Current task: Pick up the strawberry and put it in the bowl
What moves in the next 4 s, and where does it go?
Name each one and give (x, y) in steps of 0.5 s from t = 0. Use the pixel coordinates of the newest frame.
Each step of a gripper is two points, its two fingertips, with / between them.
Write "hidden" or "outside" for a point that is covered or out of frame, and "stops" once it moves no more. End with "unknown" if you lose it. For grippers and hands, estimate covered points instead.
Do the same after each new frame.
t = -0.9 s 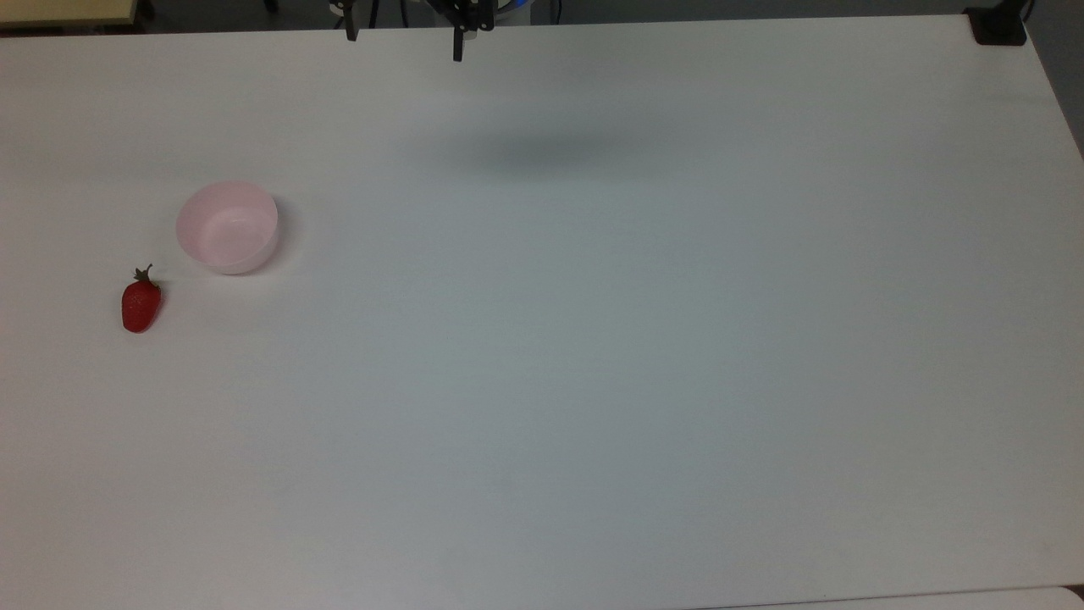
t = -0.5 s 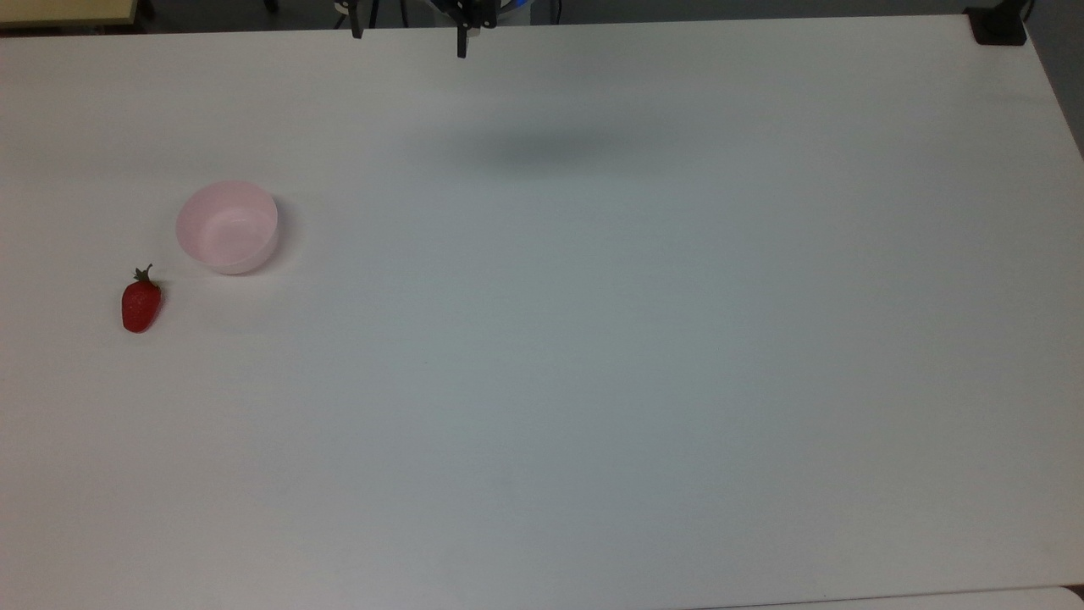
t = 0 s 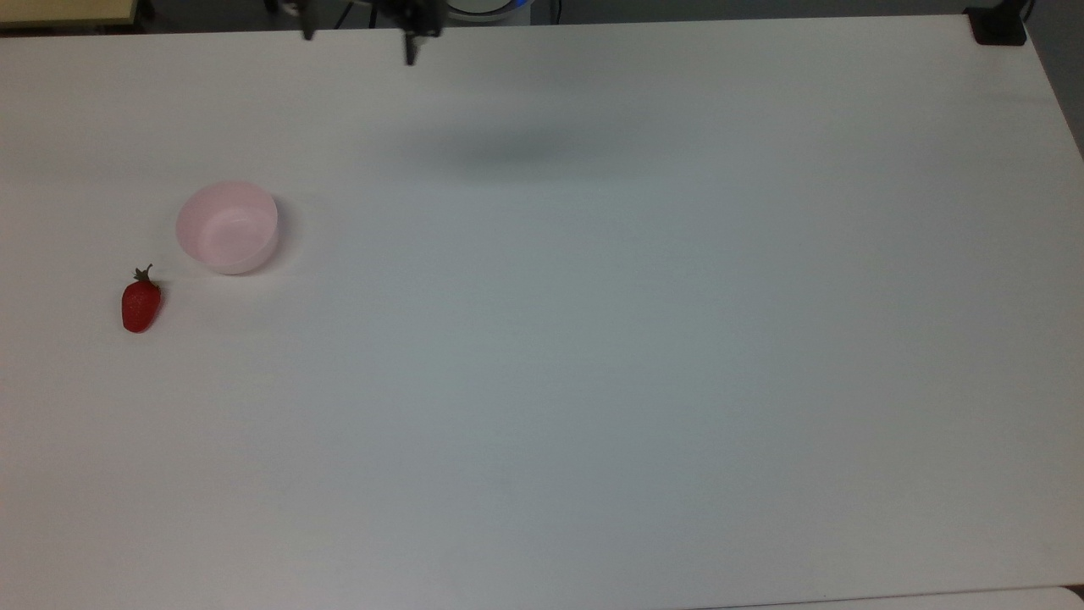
red strawberry: (141, 302) (141, 302) (141, 302) (141, 302) (139, 303) (123, 295) (167, 230) (222, 233) (232, 239)
gripper: (310, 37)/(403, 60) (178, 124)/(255, 159) (126, 212)/(189, 251) (111, 255)/(167, 290) (122, 295)/(162, 320) (114, 304)/(142, 320) (142, 230)/(177, 239) (184, 206)/(238, 217) (250, 185)/(330, 199)

